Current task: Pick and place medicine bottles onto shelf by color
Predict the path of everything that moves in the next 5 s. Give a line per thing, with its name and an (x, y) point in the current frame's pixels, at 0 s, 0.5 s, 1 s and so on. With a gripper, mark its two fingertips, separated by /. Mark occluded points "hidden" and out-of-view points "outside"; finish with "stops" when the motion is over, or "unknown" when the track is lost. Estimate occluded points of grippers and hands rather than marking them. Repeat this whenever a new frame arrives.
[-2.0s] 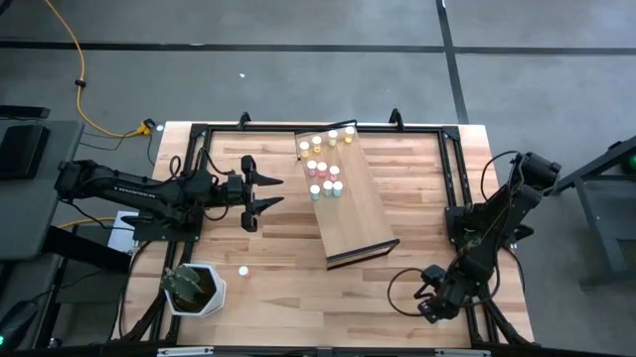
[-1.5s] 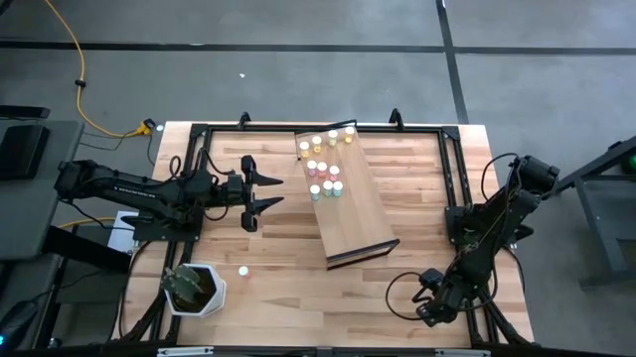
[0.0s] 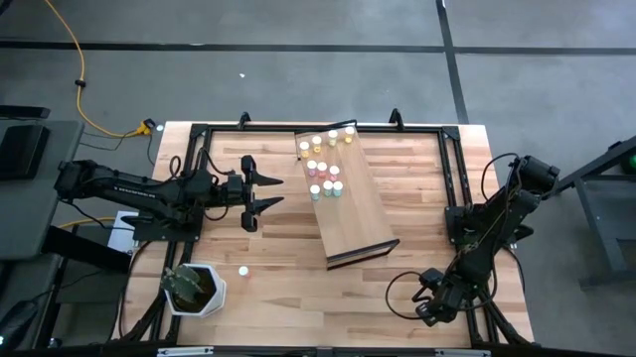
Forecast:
robot's left gripper: (283, 183)/(284, 198) (283, 183)/(284, 198) (283, 183)/(284, 198) (283, 183)/(284, 198) (284, 183)/(284, 198) (280, 173)/(282, 187) (307, 204)/(307, 205) (342, 211)/(342, 211) stops
robot's right gripper: (438, 319)/(446, 313) (438, 318)/(445, 313) (439, 318)/(445, 314) (418, 322)/(421, 317) (379, 260)/(379, 252) (367, 206)/(369, 199) (361, 218)/(362, 211) (359, 224)/(359, 217) (357, 214)/(358, 207) stops

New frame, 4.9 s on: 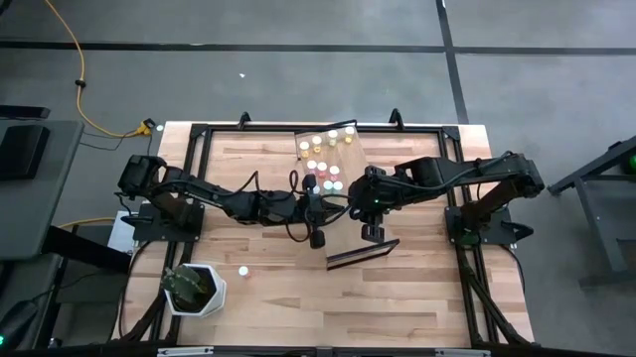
teal medicine bottle with white cap: (351, 213) (348, 214) hidden hidden hidden (394, 236) (394, 236) (394, 236) (385, 241) (377, 247) (378, 247)
robot's left gripper: (345, 209)/(345, 209) (345, 210)/(345, 210) (334, 202)/(334, 202) (317, 198)/(317, 198) stops
robot's right gripper: (354, 215)/(354, 207) (350, 214)/(350, 207) (359, 210)/(360, 203) (398, 210)/(400, 204) (401, 226)/(403, 219) (400, 230)/(405, 217) (396, 229)/(398, 215) (397, 229)/(397, 214) (398, 232)/(397, 216) (403, 233)/(400, 217) (388, 274)/(390, 254)

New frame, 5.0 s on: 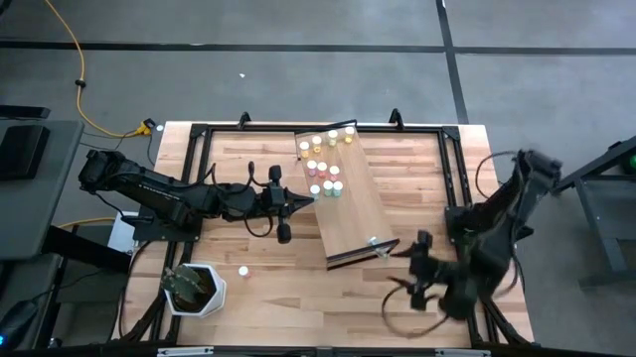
teal medicine bottle with white cap: (378, 247) (378, 247) (378, 247) (378, 247) (378, 248) (377, 265) (375, 279) stops
robot's right gripper: (388, 274)/(390, 254) (387, 284)/(395, 267) (377, 279)/(385, 262) (389, 266)/(398, 250) (384, 270)/(394, 254) (378, 264)/(388, 249) (384, 271)/(392, 256) (379, 299)/(384, 282) (377, 298)/(383, 283) stops

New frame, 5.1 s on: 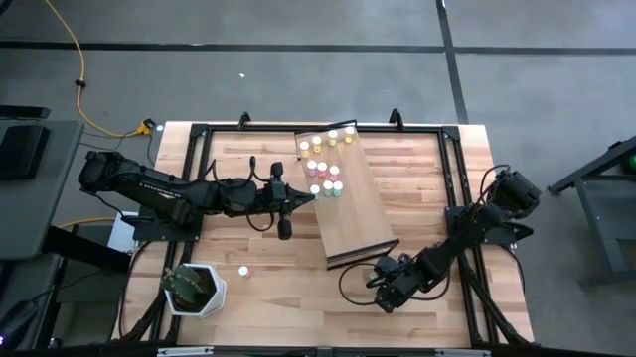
teal medicine bottle with white cap: (375, 275) (374, 275) (374, 275) (377, 281) (379, 274) (369, 241) (355, 219) (356, 216) stops
robot's left gripper: (315, 197)/(315, 197) (315, 198)/(315, 198) (315, 198)/(315, 198) (315, 198)/(315, 198) (315, 197)/(315, 197) (317, 195)/(317, 195) (331, 198)/(331, 198) (351, 217)/(351, 217) stops
robot's right gripper: (378, 294)/(386, 282) (378, 292)/(386, 279) (380, 288)/(384, 281) (383, 290)/(385, 285) (387, 294)/(387, 288) (371, 241)/(372, 233) (357, 226)/(358, 219) (356, 222)/(357, 215) (357, 223)/(358, 215) (354, 220)/(355, 212) (352, 219)/(353, 212)

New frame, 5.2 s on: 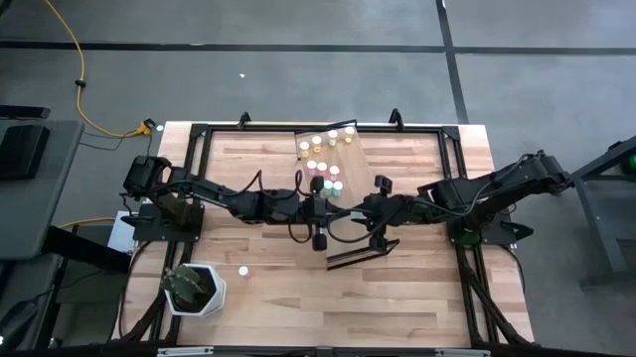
teal medicine bottle with white cap: (357, 212) (356, 201) (354, 185) stops
robot's left gripper: (351, 214)/(351, 214) (334, 203)/(334, 203) (312, 200)/(312, 200) (310, 199)/(310, 199) (310, 198)/(310, 198) (310, 198)/(310, 198) (310, 198)/(310, 198) (306, 189)/(306, 189) (275, 160)/(275, 160) (272, 177)/(272, 177) (284, 210)/(284, 214)
robot's right gripper: (351, 218)/(352, 210) (350, 207)/(352, 200) (349, 188)/(353, 183) (347, 189)/(350, 184) (343, 191)/(346, 186) (346, 188)/(349, 183) (345, 191)/(351, 181) (368, 177)/(375, 164) (383, 189)/(386, 175) stops

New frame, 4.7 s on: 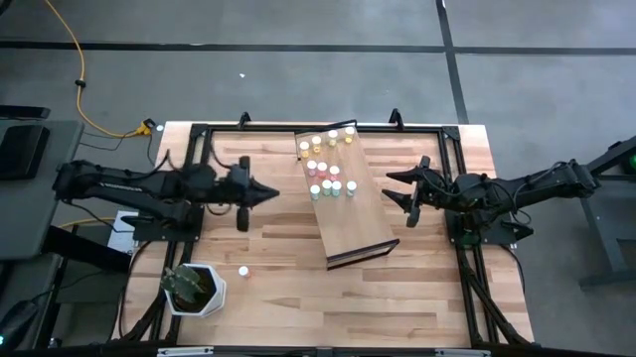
robot's left gripper: (279, 191)/(279, 191) (284, 230)/(282, 242) (267, 262)/(268, 282) (247, 258)/(255, 276) (239, 261)/(248, 278) (237, 263)/(245, 279) (240, 264)/(245, 274) (250, 265)/(253, 272) (282, 203)/(285, 211) (289, 164)/(292, 172) (296, 159)/(299, 166)

